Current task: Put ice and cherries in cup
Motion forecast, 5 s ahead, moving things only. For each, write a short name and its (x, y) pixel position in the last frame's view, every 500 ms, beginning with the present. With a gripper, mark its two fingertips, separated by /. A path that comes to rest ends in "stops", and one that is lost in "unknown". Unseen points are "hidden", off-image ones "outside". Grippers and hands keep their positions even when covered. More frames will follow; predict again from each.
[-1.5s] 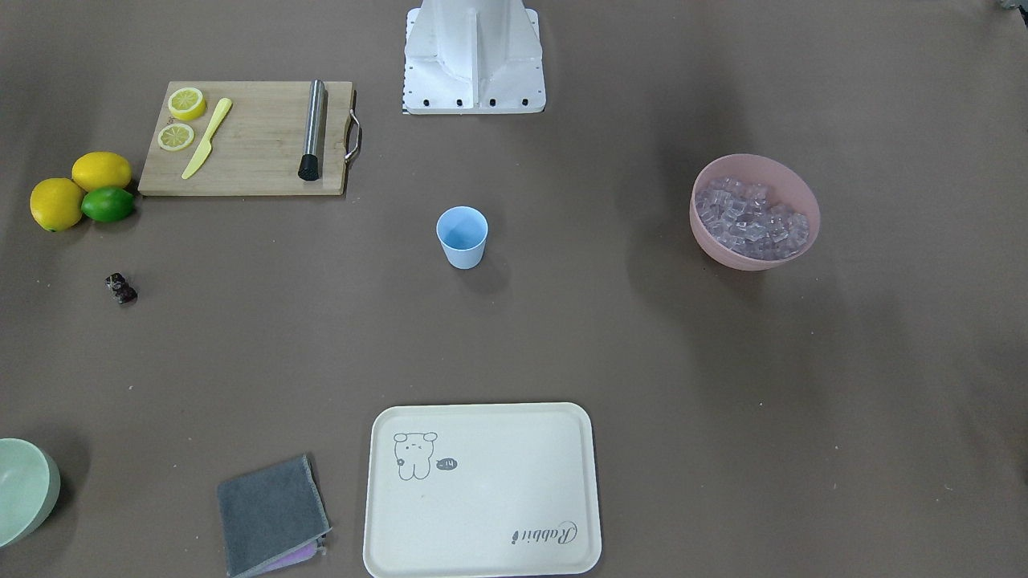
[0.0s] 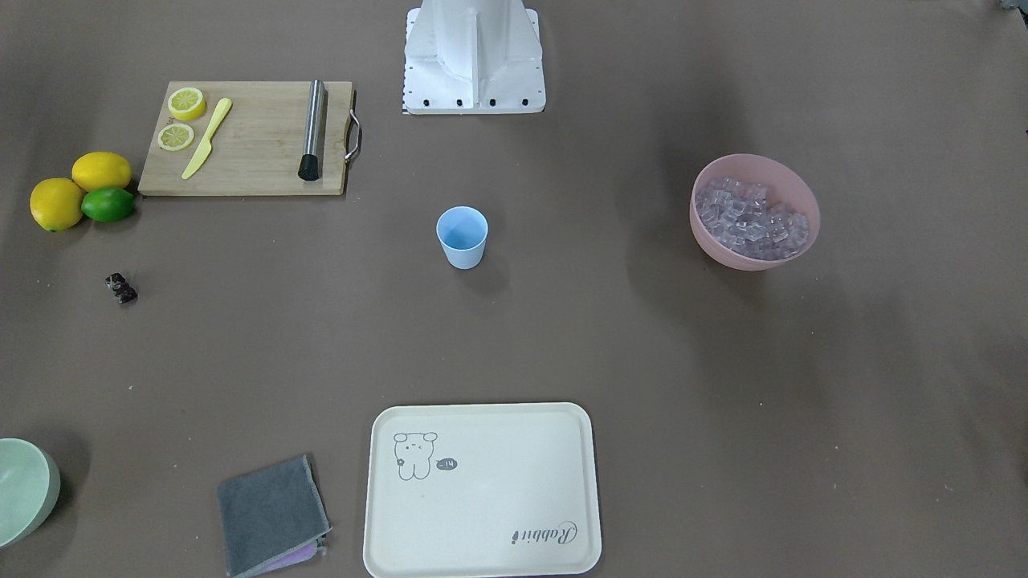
robot's left gripper: outside outside outside outside outside/(967, 140) (941, 172)/(882, 152) (875, 189)/(823, 171) (819, 193)/(787, 181) (796, 194)/(765, 181) (785, 191)/(755, 178) (783, 193)/(754, 180)

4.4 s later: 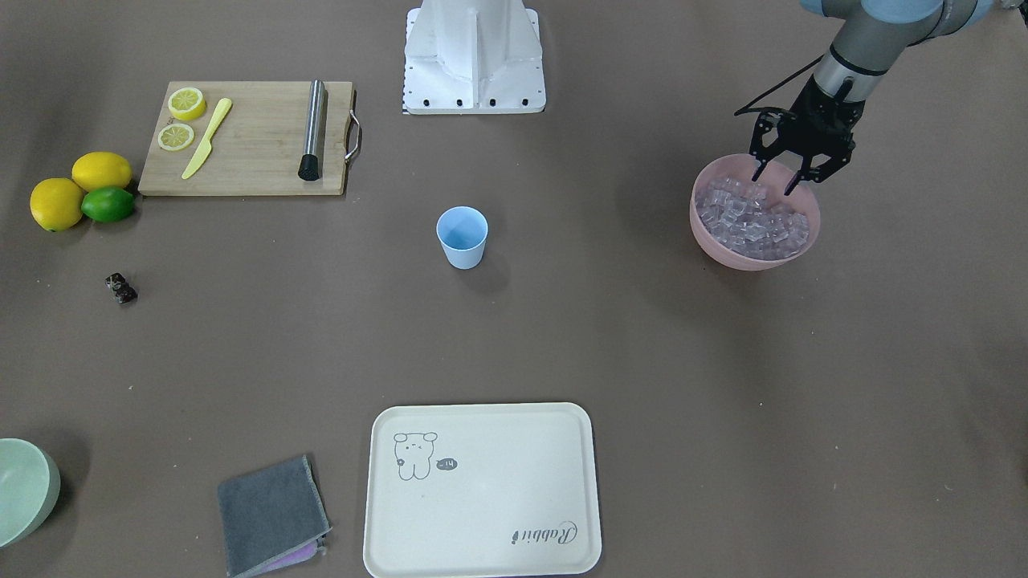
clear ice cube: (758, 194) (758, 194) (758, 194) (759, 194) (760, 194) (762, 190) (766, 179) (743, 172) (670, 174) (598, 185) (526, 200)
robot's left gripper: (786, 192)/(756, 179) (782, 193)/(754, 180) (781, 193)/(753, 181) (779, 193)/(752, 181) (778, 194)/(755, 183) (775, 194)/(755, 185) (770, 189)/(757, 184) (766, 171)/(753, 165) (700, 176)/(686, 172) (565, 169)/(550, 167) (494, 195)/(478, 193)

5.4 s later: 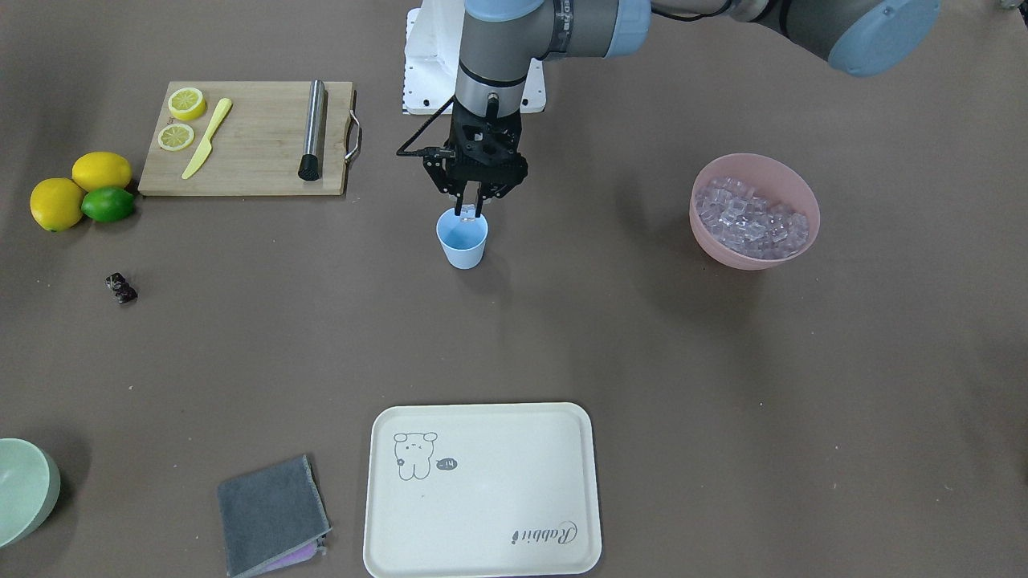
clear ice cube: (467, 212) (463, 220) (461, 229) (461, 237) (461, 244) stops
robot's left gripper: (478, 212)/(463, 211) (472, 218)/(457, 216) (488, 215)/(441, 210) (572, 206)/(522, 196) (711, 199)/(662, 185) (778, 191)/(732, 174) (766, 203)/(730, 186) (755, 218)/(723, 202) stops

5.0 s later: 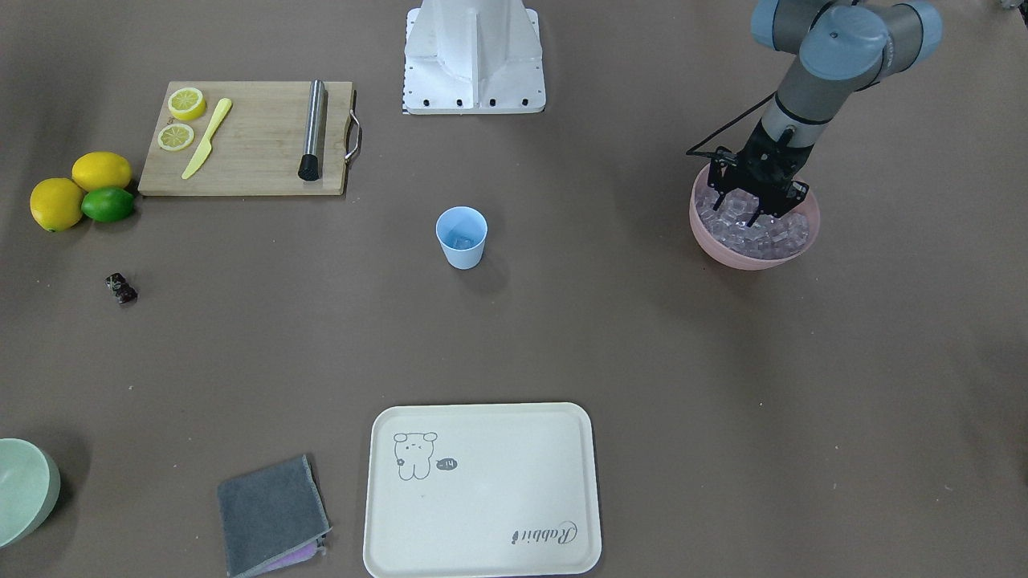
clear ice cube: (732, 214) (727, 207) (722, 200) (644, 198) (544, 197) (494, 206) (481, 223) (467, 240) (461, 249) stops
robot's left gripper: (750, 222)/(719, 207) (738, 217)/(723, 210) (734, 208)/(722, 202) (690, 195)/(678, 188) (553, 190)/(539, 184) (485, 206)/(471, 202) (479, 209)/(454, 202) (559, 211)/(503, 195) (690, 197)/(635, 178) (764, 183)/(710, 170) (758, 196)/(719, 188)
robot's right gripper: outside outside outside outside outside (8, 163)/outside (29, 171)/outside stops

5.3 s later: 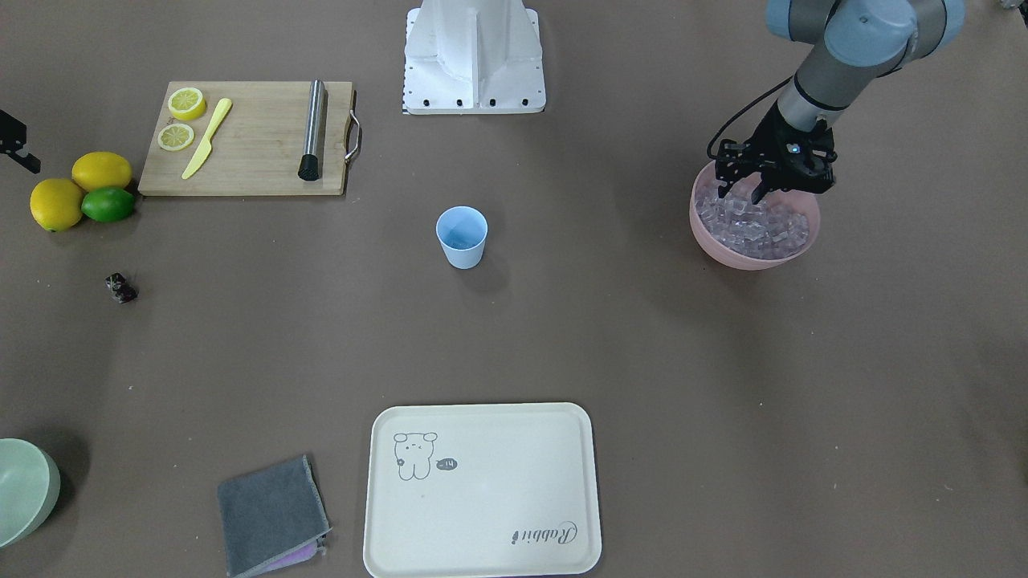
clear ice cube: (737, 206) (737, 206) (737, 206) (737, 206) (736, 204) (728, 194) (712, 178) (598, 186) (493, 199) (459, 228) (461, 243)
robot's left gripper: (753, 204)/(723, 198) (756, 207)/(728, 201) (755, 206)/(729, 201) (753, 207)/(727, 202) (747, 206)/(729, 203) (738, 192)/(724, 188) (698, 179)/(683, 174) (563, 189)/(547, 185) (485, 204)/(468, 201) (470, 216)/(451, 212) (492, 216)/(434, 205)
robot's right gripper: (35, 170)/outside (35, 169)/outside (35, 167)/outside (35, 168)/outside (35, 168)/outside (35, 168)/outside (35, 168)/outside (36, 174)/outside (41, 190)/outside (45, 196)/outside (78, 224)/(15, 246)

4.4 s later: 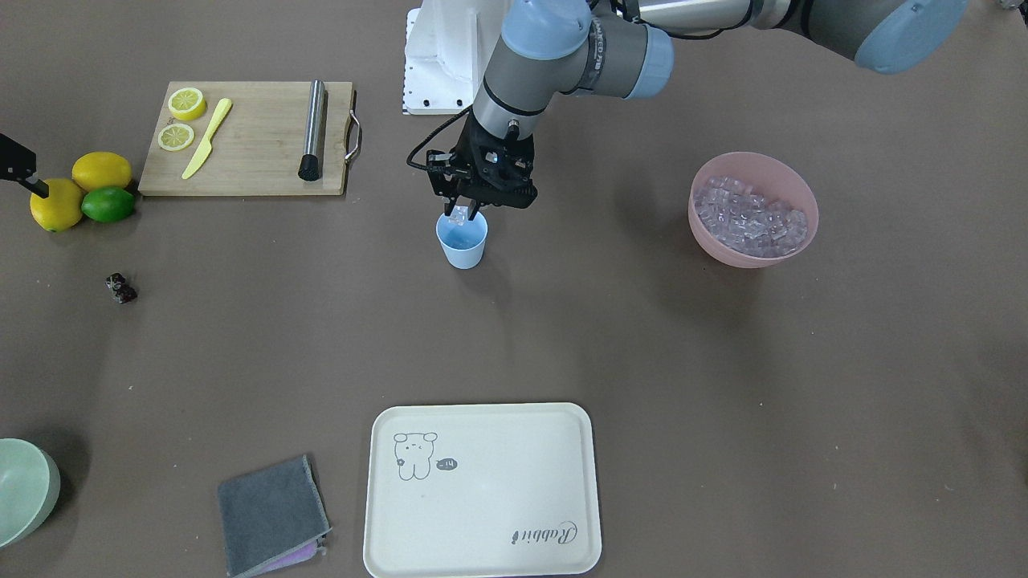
clear ice cube: (458, 215) (461, 243) stops
dark cherries: (120, 289) (120, 289) (120, 289) (120, 289) (122, 288) (126, 287) (157, 285) (210, 275) (301, 250) (370, 229) (440, 208)
robot's left gripper: (470, 214)/(452, 211) (490, 216)/(435, 206) (495, 218)/(437, 207) (495, 219)/(437, 208) (495, 219)/(437, 208) (497, 219)/(439, 208) (502, 217)/(445, 207) (557, 204)/(501, 190) (676, 219)/(620, 203) (796, 235)/(740, 214) (828, 245)/(775, 222)
robot's right gripper: (43, 195)/outside (73, 219)/(10, 242) (103, 252)/(43, 274) (125, 265)/(82, 282) (121, 274)/(90, 287) (112, 282)/(111, 283) (124, 275)/(123, 276) (194, 269)/(192, 270) (301, 234)/(299, 235) (407, 191)/(405, 192) (445, 183)/(443, 183)

